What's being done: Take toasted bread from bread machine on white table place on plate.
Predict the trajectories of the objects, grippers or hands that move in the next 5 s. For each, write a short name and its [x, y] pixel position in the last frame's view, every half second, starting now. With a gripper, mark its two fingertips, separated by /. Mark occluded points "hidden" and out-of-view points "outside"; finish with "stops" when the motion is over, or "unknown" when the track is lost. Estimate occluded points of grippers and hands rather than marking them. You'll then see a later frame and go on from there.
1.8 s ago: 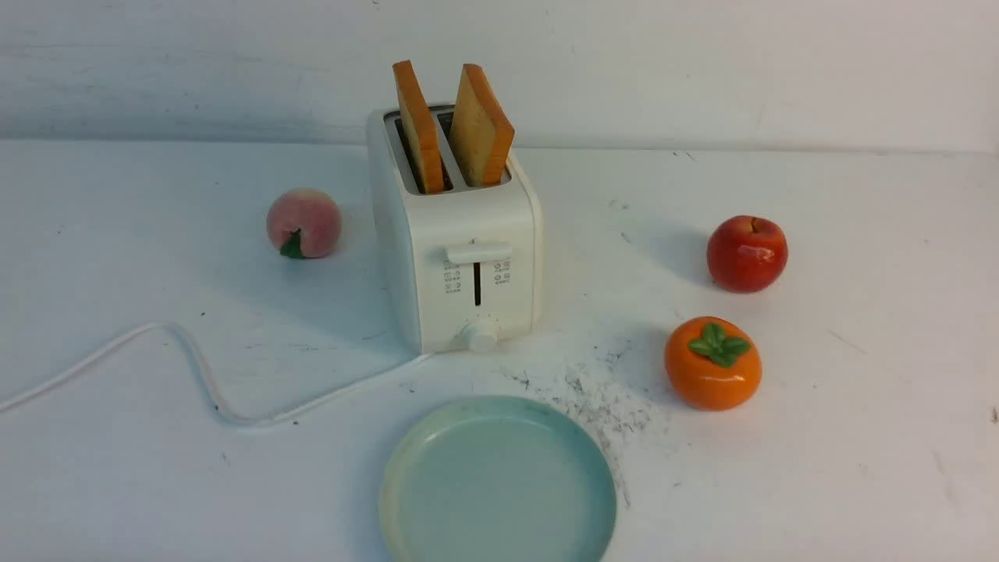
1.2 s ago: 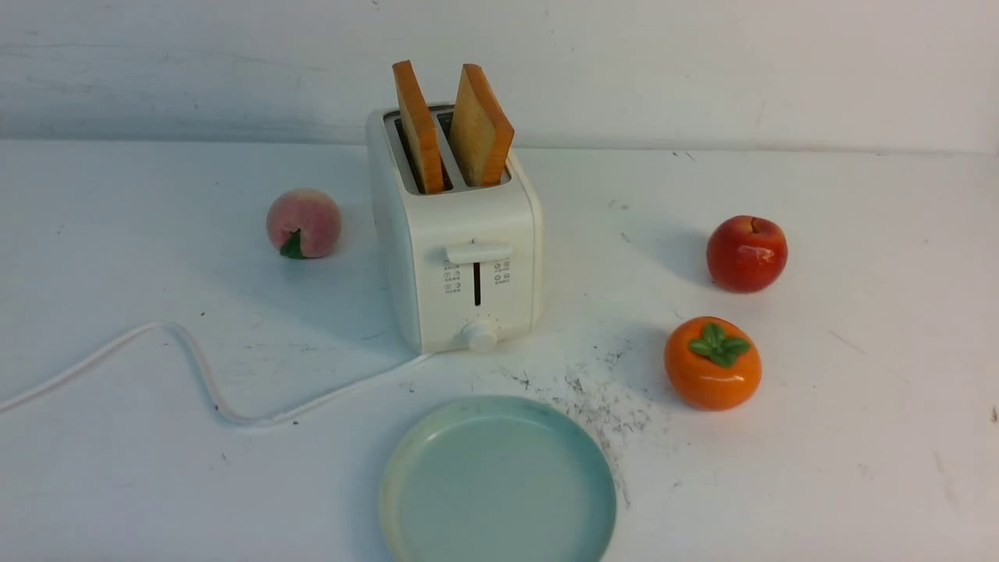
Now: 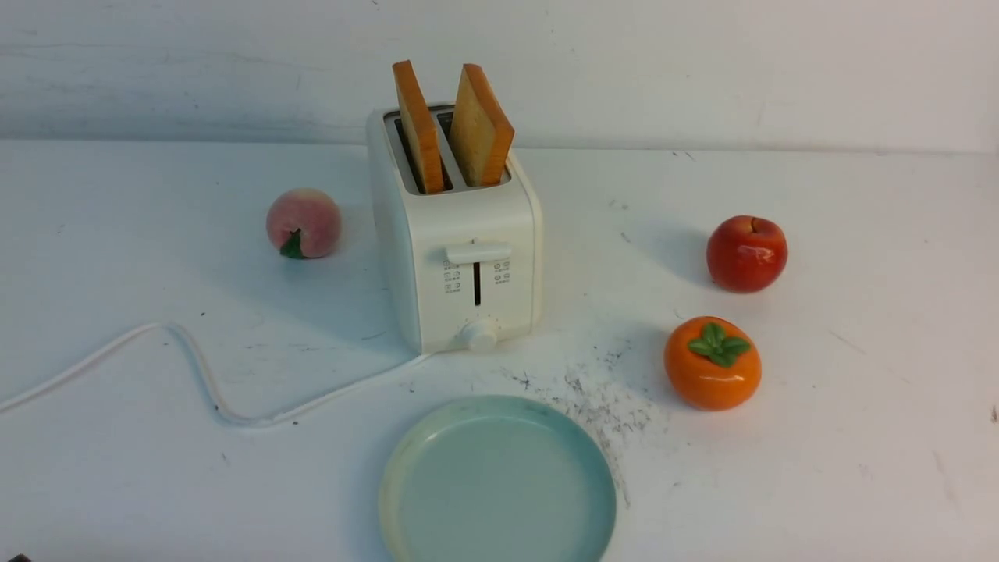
slice of toast: [481, 136] [481, 136] [481, 136] [481, 136] [481, 136] [481, 136] [479, 135] [481, 116] [655, 62] [841, 126] [596, 422]
robot's left gripper: outside outside/[58, 557] outside [186, 502]/[186, 502] [212, 540]/[212, 540] [207, 543]/[207, 543] [207, 548]/[207, 548] [207, 552]/[207, 552] outside outside outside
robot's right gripper: outside outside outside [824, 442]/[826, 441] [539, 228]/[541, 228] [473, 110]/[509, 104] [472, 103]/[523, 94] [490, 138]/[506, 136] outside [888, 53]/[913, 48] [605, 450]/[617, 448]

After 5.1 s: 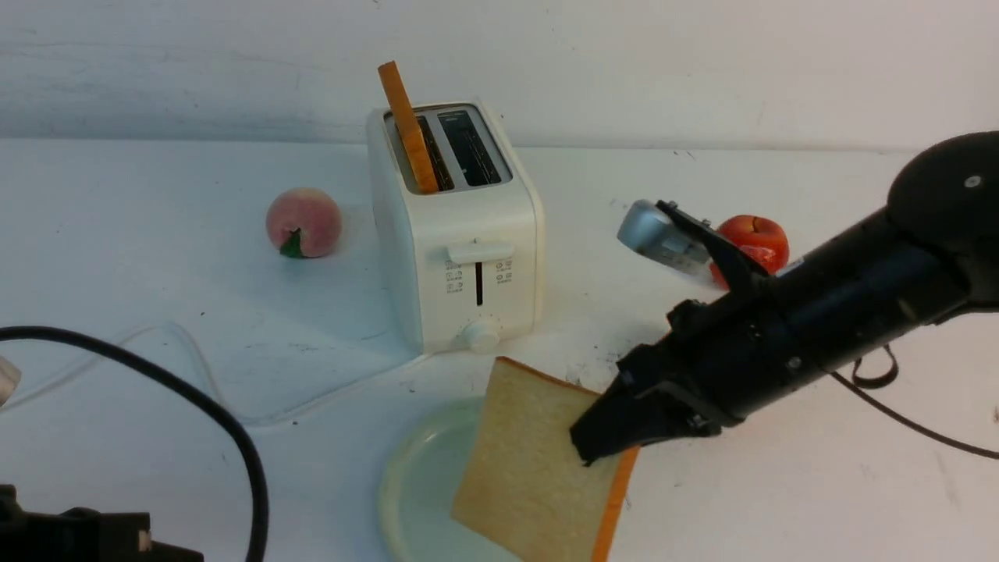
slice of toast: [545, 467] [489, 468] [497, 485] [506, 502] stops
robot's left gripper: outside outside outside outside [204, 523]/[213, 518] [210, 384]/[219, 379] [217, 287]/[217, 287] [380, 133]/[380, 133] [392, 105]/[438, 98] [367, 95]/[427, 95] [391, 137]/[444, 139]
robot's right gripper: [577, 441]/[588, 440] [521, 442]/[531, 443] [520, 487]/[547, 487] [554, 429]/[600, 411] [681, 241]/[702, 231] [882, 184]/[882, 184] outside outside outside outside outside

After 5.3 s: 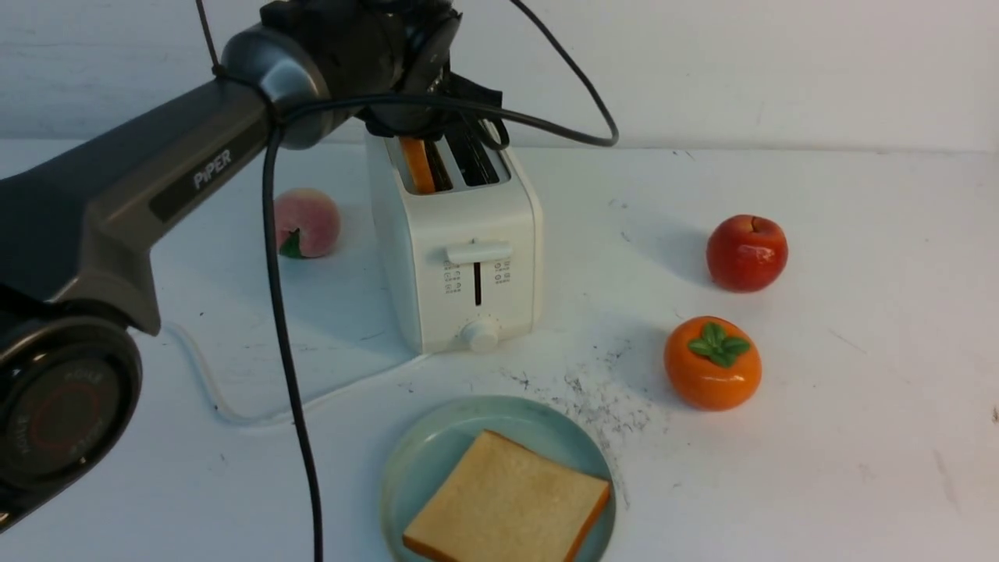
slice of toast: [410, 136] [373, 5] [336, 119] [367, 431] [447, 433] [478, 430] [487, 433] [457, 406] [451, 399] [466, 422] [476, 446]
robot's left gripper: [408, 122]/[420, 123] outside [307, 77]/[326, 73] [331, 456]/[348, 454] [503, 388]/[519, 395] [498, 378]/[510, 386] [503, 390]/[515, 398] [488, 385]/[502, 395] [452, 338]/[465, 348] [481, 395]/[493, 404] [477, 407]/[514, 433]

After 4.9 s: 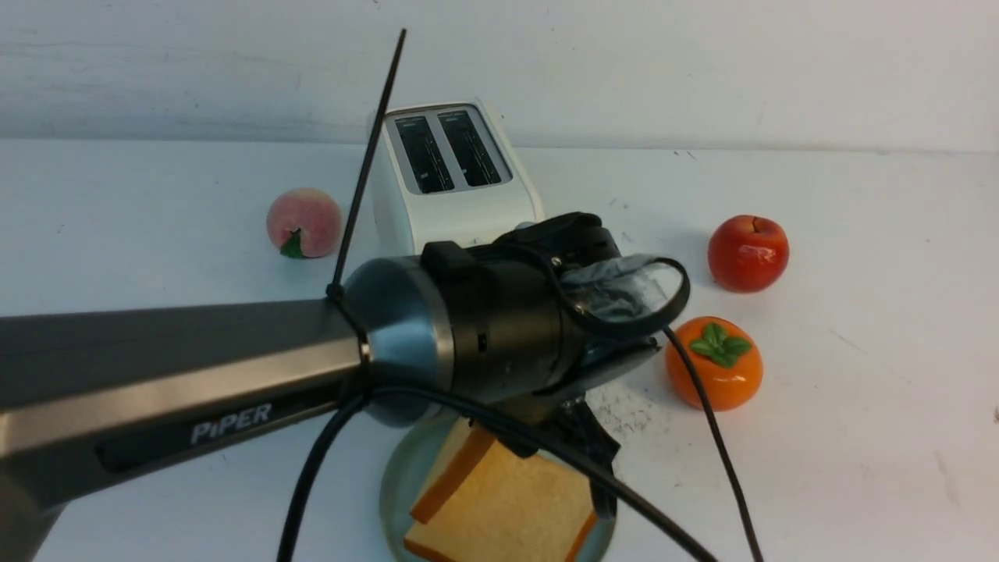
slice of toast: [475, 439] [479, 462] [483, 477] stops
robot's left gripper: [484, 407]/[507, 423] [489, 449]/[555, 483] [558, 338]/[608, 360] [597, 234]/[597, 234] [595, 245]/[595, 245] [594, 244]/[594, 244] [593, 243]/[593, 243] [583, 232]/[584, 233] [560, 178]/[562, 179] [332, 62]/[335, 62] [28, 384]/[31, 385]

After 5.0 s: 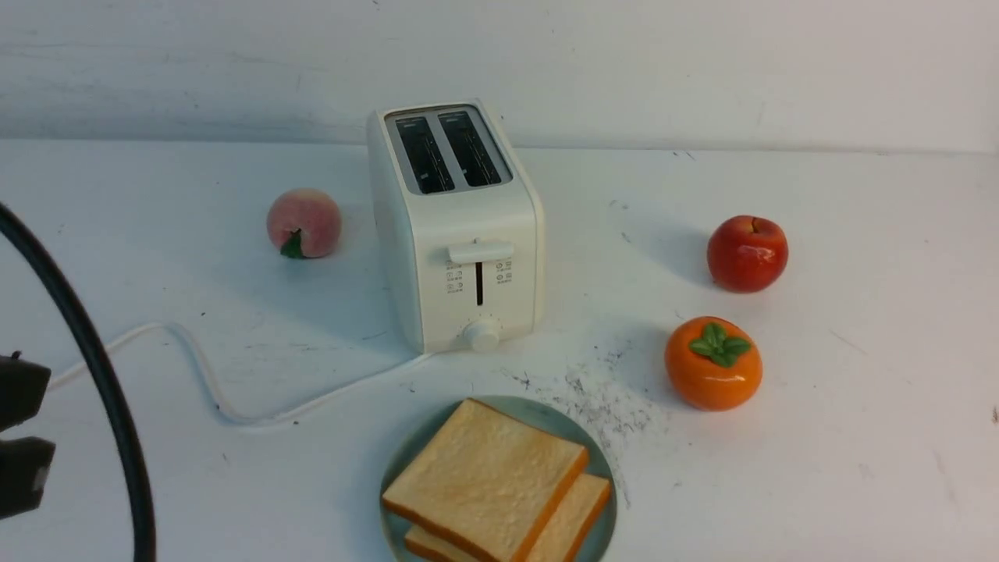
robot's left gripper: [25, 383]/[28, 384] [78, 331]/[82, 332] [121, 302]/[125, 303] outside [337, 529]/[337, 529] outside [175, 510]/[175, 510] outside outside stops

